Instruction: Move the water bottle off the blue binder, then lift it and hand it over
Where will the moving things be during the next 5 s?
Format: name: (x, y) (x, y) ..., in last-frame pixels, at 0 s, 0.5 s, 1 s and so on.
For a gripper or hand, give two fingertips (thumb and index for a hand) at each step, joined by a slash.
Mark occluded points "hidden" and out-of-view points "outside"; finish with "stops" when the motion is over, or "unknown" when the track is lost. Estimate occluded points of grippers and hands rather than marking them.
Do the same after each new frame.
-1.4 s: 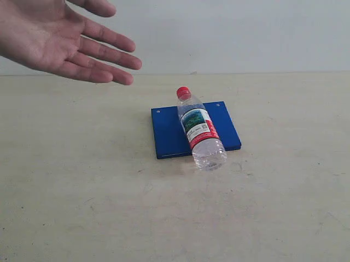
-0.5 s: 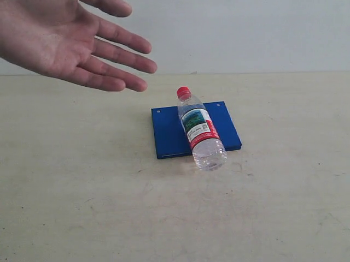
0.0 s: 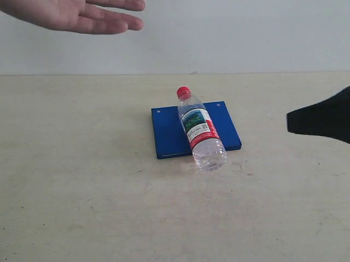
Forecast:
clear water bottle with red cap: (200, 129) (199, 129) (199, 129) (197, 132) (198, 131) (210, 114) (235, 95) (255, 84) (248, 75) stops
blue binder: (195, 129) (195, 129) (195, 129) (195, 129) (195, 129) (195, 127) (195, 122) stops
human hand: (124, 0)/(140, 0) (126, 38)/(133, 39) (129, 76)/(126, 77) (130, 94)/(124, 95) (130, 91)/(124, 91) (131, 87)/(126, 88) (132, 97)/(126, 97) (129, 93)/(133, 96) (121, 93)/(133, 103) (120, 97)/(131, 107) (121, 109)/(135, 124)
robot's right gripper: (289, 122)/(289, 122) (197, 36)/(228, 35) (178, 76)/(202, 74) (165, 94)/(186, 93) (163, 98)/(172, 98) (178, 52)/(187, 49) (220, 41)/(229, 39) (243, 30)/(251, 24) (245, 29)/(253, 23) (249, 9)/outside (161, 42)/(167, 34)

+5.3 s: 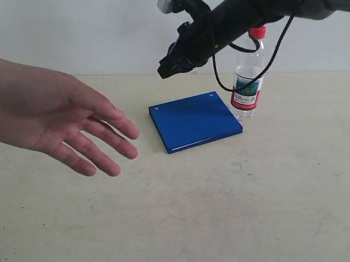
blue binder: (195, 122) (195, 122) (195, 122) (204, 142) (213, 164) (217, 171) (219, 176) stops
human hand: (122, 116)/(137, 135) (121, 119)/(136, 137) (119, 123)/(135, 140) (119, 123)/(135, 140) (120, 124)/(135, 142) (124, 130)/(139, 148) (126, 133)/(142, 153) (111, 129)/(130, 153) (72, 134)/(90, 156) (73, 110)/(90, 126) (80, 90)/(96, 102)
robot's right gripper: (162, 73)/(162, 73) (181, 87)/(181, 87) (180, 86)/(180, 85) (180, 101)/(180, 101) (187, 141)/(187, 141) (195, 115)/(195, 115) (184, 151)/(184, 151) (157, 80)/(157, 80) (165, 11)/(165, 11) (307, 7)/(307, 7) (272, 142)/(277, 139)

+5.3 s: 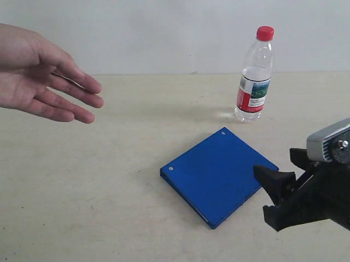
human hand: (84, 76)/(100, 89) (130, 0)/(149, 1) outside outside outside (147, 0)/(176, 0) (148, 0)/(174, 4) (149, 0)/(171, 10) (157, 0)/(177, 5) outside outside
robot's left gripper: outside outside outside outside (101, 162)/(103, 162) (139, 146)/(153, 149) (141, 142)/(156, 144) (148, 144)/(163, 146) (153, 146)/(166, 150) (154, 140)/(167, 144) (166, 142)/(176, 146)
robot's right gripper: (256, 171)/(289, 154) (267, 167)/(301, 154) (288, 145)/(291, 144) (283, 152)/(285, 150) (270, 194)/(290, 184) (252, 183)/(285, 182) (276, 168)/(308, 173) (274, 198)/(274, 198) (292, 89)/(292, 89) outside (343, 155)/(343, 155)

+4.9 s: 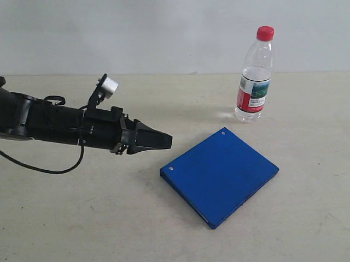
blue binder: (219, 176) (219, 176) (219, 176) (219, 176) (219, 176) (219, 176) (219, 176) (214, 174) (201, 168) (189, 163) (188, 161)
human hand: outside outside outside outside outside (163, 0)/(191, 0) (162, 0)/(189, 0) (159, 2)/(186, 1) (154, 7)/(185, 2) (148, 9)/(183, 1) (141, 5)/(174, 0)
robot's left gripper: (163, 140)/(173, 143) (178, 156)/(192, 164) (166, 142)/(182, 150) (168, 145)/(183, 153) (178, 151)/(192, 160) (183, 153)/(196, 161) (184, 153)/(197, 162) (184, 155)/(197, 162) (184, 155)/(198, 163) (159, 130)/(171, 133) (157, 131)/(170, 134)
robot's right gripper: outside (302, 204)/(314, 213) (279, 201)/(301, 212) (239, 198)/(259, 206) (231, 194)/(249, 203) (230, 190)/(249, 200) (236, 188)/(255, 197) (236, 187)/(255, 196) (200, 174)/(216, 182) (195, 170)/(209, 171) (181, 149)/(194, 154)

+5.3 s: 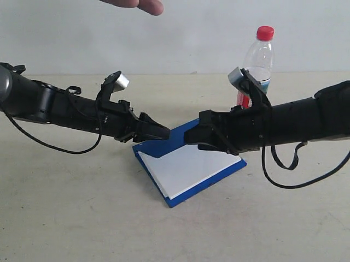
blue binder: (188, 160) (188, 156) (184, 137) (183, 132) (178, 132) (178, 132) (177, 133) (180, 133) (183, 133) (173, 122) (168, 120)
human hand: (137, 3)/(170, 0) outside outside outside (112, 1)/(137, 0) outside outside outside (119, 0)/(141, 3) (124, 0)/(145, 8) (111, 11)/(132, 5)
robot's left gripper: (157, 131)/(170, 134) (164, 131)/(175, 134) (157, 130)/(169, 133) (136, 107)/(146, 111) (141, 111)/(147, 122) (140, 107)/(147, 119) (151, 109)/(153, 122) (163, 116)/(167, 131) (166, 117)/(169, 130) (149, 109)/(151, 118) (143, 112)/(144, 121)
robot's right gripper: (184, 138)/(197, 144) (198, 132)/(204, 135) (205, 133)/(206, 134) (206, 136)/(207, 136) (208, 149)/(208, 149) (207, 153)/(207, 152) (209, 154)/(209, 153) (209, 154)/(209, 153) (210, 153)/(211, 152) (220, 154)/(234, 131) (209, 153)/(225, 132)

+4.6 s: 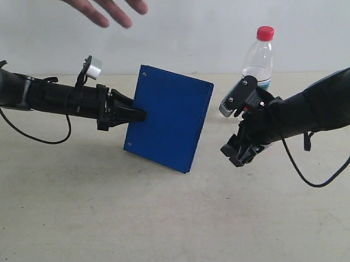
blue binder: (168, 118) (167, 120) (168, 121) (168, 121) (168, 121) (170, 120) (169, 118) (148, 113) (144, 119) (140, 126) (101, 86)
human hand: (125, 0)/(145, 10) (107, 14)/(129, 4) (97, 21)/(127, 3) (94, 18)/(124, 1) (101, 16)/(130, 1) (116, 13)/(140, 1) (126, 7)/(143, 1) (114, 8)/(131, 1) (128, 6)/(142, 2) (142, 4)/(153, 3) (143, 18)/(156, 7)
robot's left gripper: (144, 108)/(146, 117) (143, 113)/(144, 121) (143, 113)/(144, 122) (143, 113)/(144, 121) (143, 113)/(144, 121) (147, 113)/(149, 123) (150, 112)/(153, 121) (121, 105)/(122, 112) (115, 103)/(115, 110) (108, 109)/(110, 118) (60, 65)/(70, 78)
robot's right gripper: (223, 151)/(239, 129) (206, 147)/(222, 129) (217, 145)/(217, 145) (204, 140)/(204, 140) (193, 142)/(193, 141) (189, 137)/(189, 137) (192, 136)/(192, 136) (200, 134)/(200, 134) (205, 137)/(205, 137) (225, 134)/(225, 134) (251, 140)/(251, 140)

